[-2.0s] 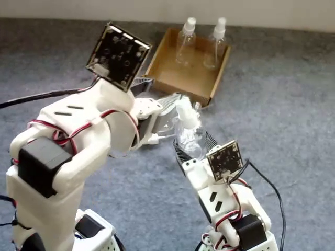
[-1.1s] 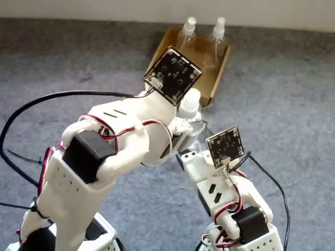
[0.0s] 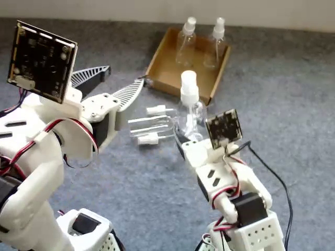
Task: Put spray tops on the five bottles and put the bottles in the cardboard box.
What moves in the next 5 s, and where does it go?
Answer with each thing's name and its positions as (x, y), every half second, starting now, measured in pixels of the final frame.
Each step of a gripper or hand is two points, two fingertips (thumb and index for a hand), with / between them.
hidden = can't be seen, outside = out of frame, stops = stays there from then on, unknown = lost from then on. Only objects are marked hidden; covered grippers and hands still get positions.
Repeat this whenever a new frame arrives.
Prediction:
clear spray bottle: (191, 111) (185, 118) (182, 123) (183, 122) (183, 124) (187, 121) (203, 104) (213, 76) (205, 47) (206, 38) (214, 41)
left gripper: (110, 67)/(144, 79) (125, 56)/(157, 68) (150, 57)/(179, 70) (143, 44)/(176, 56) (143, 61)/(175, 74) (146, 81)/(175, 95) (120, 96)/(151, 108) (82, 116)/(116, 120) (85, 128)/(114, 131) (86, 133)/(114, 136) (86, 134)/(114, 136)
right gripper: (175, 124)/(207, 117) (170, 133)/(202, 124) (166, 138)/(199, 129) (166, 138)/(199, 129) (167, 140)/(199, 130) (171, 137)/(203, 129) (184, 120)/(218, 115) (195, 93)/(227, 88) (193, 64)/(220, 58) (196, 52)/(220, 48) (202, 52)/(225, 50)

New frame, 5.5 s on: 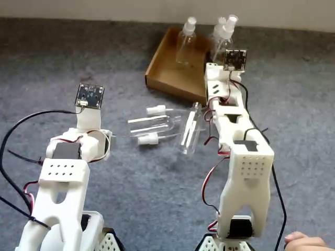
clear spray bottle: (221, 44) (221, 44) (213, 46) (213, 52) (214, 51) (216, 51) (219, 47) (224, 46) (221, 47) (216, 51) (210, 54)
cardboard box: (188, 66) (188, 66) (188, 66) (188, 66) (188, 66) (189, 66) (189, 65) (192, 67) (192, 67) (193, 68) (194, 70)
right gripper: (207, 52)/(229, 53) (206, 52)/(228, 53) (199, 55)/(221, 55) (199, 60)/(221, 61) (199, 60)/(222, 60) (200, 60)/(222, 60) (201, 60)/(225, 59) (204, 56)/(234, 52) (205, 56)/(231, 51) (200, 59)/(226, 55) (194, 63)/(219, 60)
human hand: (286, 248)/(286, 238) (277, 249)/(273, 243) (271, 250)/(266, 246) (272, 250)/(264, 250) (280, 250)/(273, 247) (287, 250)/(281, 244) (287, 250)/(283, 241) (298, 250)/(294, 243) outside outside outside

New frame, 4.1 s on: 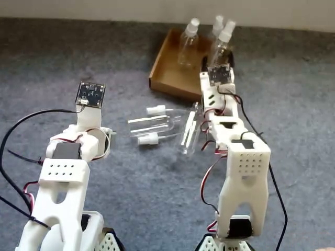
clear spray bottle: (220, 48) (214, 51) (208, 55) (190, 58) (184, 59) (191, 56) (200, 54) (209, 51) (213, 50) (216, 52) (217, 59)
left gripper: (87, 132)/(115, 134) (87, 132)/(115, 134) (87, 132)/(115, 134) (87, 133)/(115, 135) (77, 136)/(105, 136) (75, 137)/(102, 136) (74, 136)/(102, 135) (74, 136)/(102, 134) (74, 136)/(102, 134) stops
right gripper: (205, 56)/(231, 51) (199, 60)/(224, 56) (193, 64)/(218, 61) (177, 64)/(202, 60) (175, 65)/(197, 57) (181, 62)/(203, 54) (189, 58)/(212, 51) (197, 53)/(220, 48) (201, 52)/(224, 47) (203, 51)/(228, 46) (203, 50)/(233, 47)
human hand: outside outside outside outside outside outside outside (287, 249)/(295, 230) (285, 249)/(292, 230) (281, 250)/(287, 230) (279, 250)/(282, 232)

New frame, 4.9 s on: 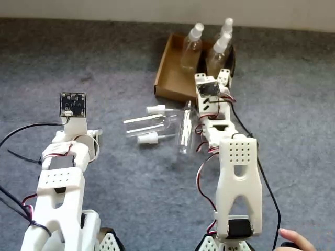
left gripper: (74, 134)/(101, 132) (74, 134)/(101, 132) (74, 134)/(101, 132) (74, 134)/(101, 132) (74, 134)/(101, 132) (74, 136)/(101, 134) (75, 143)/(103, 141) stops
right gripper: (203, 51)/(233, 48) (204, 48)/(234, 43) (206, 46)/(236, 39) (211, 32)/(242, 25) (218, 10)/(252, 5) (221, 64)/(254, 65) (213, 141)/(245, 137) (211, 158)/(241, 146) (212, 159)/(236, 133) (202, 139)/(226, 116) (181, 131)/(209, 128)
human hand: (275, 250)/(279, 231) (296, 250)/(294, 234) (316, 250)/(310, 238) outside outside outside outside outside outside outside outside

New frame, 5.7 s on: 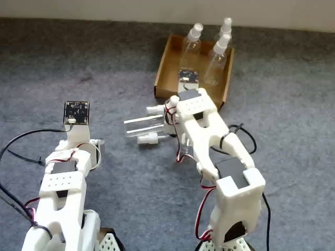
clear plastic bottle: (187, 129) hidden (263, 157) (263, 158) (263, 158) hidden hidden hidden (268, 150) (233, 165) (233, 166)
left gripper: (76, 144)/(103, 143) (76, 144)/(103, 143) (76, 144)/(103, 143) (76, 144)/(103, 143) (76, 144)/(103, 143) (76, 144)/(103, 143) (76, 144)/(103, 143) (76, 144)/(103, 143) (74, 140)/(101, 139) (129, 133)/(146, 148) (141, 133)/(148, 149)
right gripper: (176, 134)/(196, 134) (204, 151)/(226, 151) (254, 163)/(274, 161) (255, 170)/(275, 168) (255, 170)/(277, 168) (254, 165)/(276, 162) (253, 159)/(275, 156) (251, 169)/(272, 166) (257, 147)/(278, 145) (221, 172)/(244, 172) (220, 172)/(244, 172)

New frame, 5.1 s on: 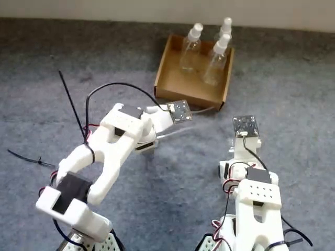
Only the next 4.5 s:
clear plastic bottle: (233, 166) (233, 166) (232, 166) (216, 165) (208, 178) (210, 183) (210, 184) hidden hidden hidden
white spray top with tube: (163, 136) (162, 135) (150, 138) (88, 112) (85, 117) (114, 137) (126, 154) (127, 166) (134, 168) (151, 175)
left gripper: (144, 133)/(149, 149) (144, 137)/(148, 146) (128, 141)/(132, 150) (64, 117)/(68, 128) (61, 120)/(64, 131) (90, 136)/(90, 147) (103, 152)/(102, 162) (106, 162)/(104, 172) (113, 162)/(110, 173) (130, 166)/(127, 176)
right gripper: (220, 172)/(244, 172) (220, 173)/(244, 172) (220, 173)/(244, 170) (202, 172)/(224, 158) (198, 183)/(214, 164) (203, 191)/(217, 171) (203, 193)/(216, 172) (203, 195)/(214, 174) (200, 197)/(211, 176) (193, 199)/(203, 178)

